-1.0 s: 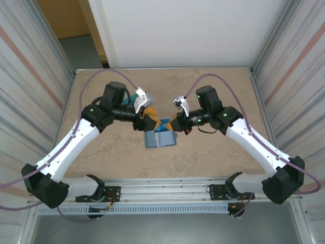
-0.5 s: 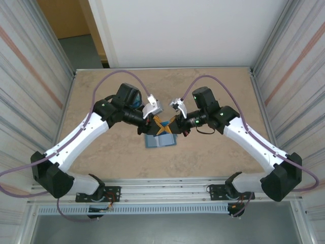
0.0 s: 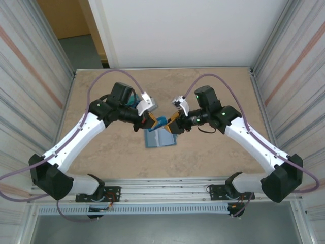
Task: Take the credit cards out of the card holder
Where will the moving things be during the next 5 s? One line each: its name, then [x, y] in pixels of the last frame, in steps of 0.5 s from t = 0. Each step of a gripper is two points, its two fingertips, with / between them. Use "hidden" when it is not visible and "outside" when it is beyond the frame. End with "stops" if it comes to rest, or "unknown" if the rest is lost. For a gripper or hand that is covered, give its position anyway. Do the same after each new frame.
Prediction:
blue credit card: [158, 124] [135, 106] stops
robot's left gripper: [157, 121]/[157, 122] [133, 106]/[133, 106] [132, 97]/[132, 97] [136, 99]/[136, 99] [136, 100]/[136, 100] [136, 102]/[136, 102] [135, 101]/[136, 103] [131, 89]/[132, 91] [107, 92]/[123, 98] [85, 113]/[105, 112] [83, 116]/[102, 114]
robot's right gripper: [165, 127]/[168, 122] [169, 122]/[177, 118] [173, 116]/[188, 115] [174, 115]/[190, 115] [174, 115]/[190, 114] [174, 115]/[190, 115] [174, 115]/[190, 115] [176, 113]/[192, 113] [192, 108]/[210, 110] [212, 112]/[232, 115] [221, 115]/[240, 117]

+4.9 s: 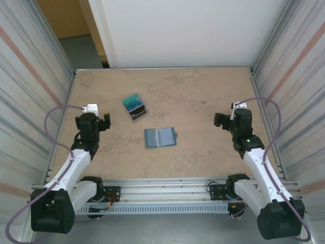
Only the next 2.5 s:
robot's left gripper: [83, 115]/[103, 113] [87, 114]/[105, 112] [90, 115]/[108, 114] [100, 116]/[117, 117] [100, 111]/[117, 112] [100, 111]/[117, 112]
robot's right gripper: [220, 114]/[239, 116] [225, 109]/[244, 112] [224, 114]/[242, 117] [223, 115]/[241, 118] [214, 116]/[231, 116] [214, 112]/[230, 112]

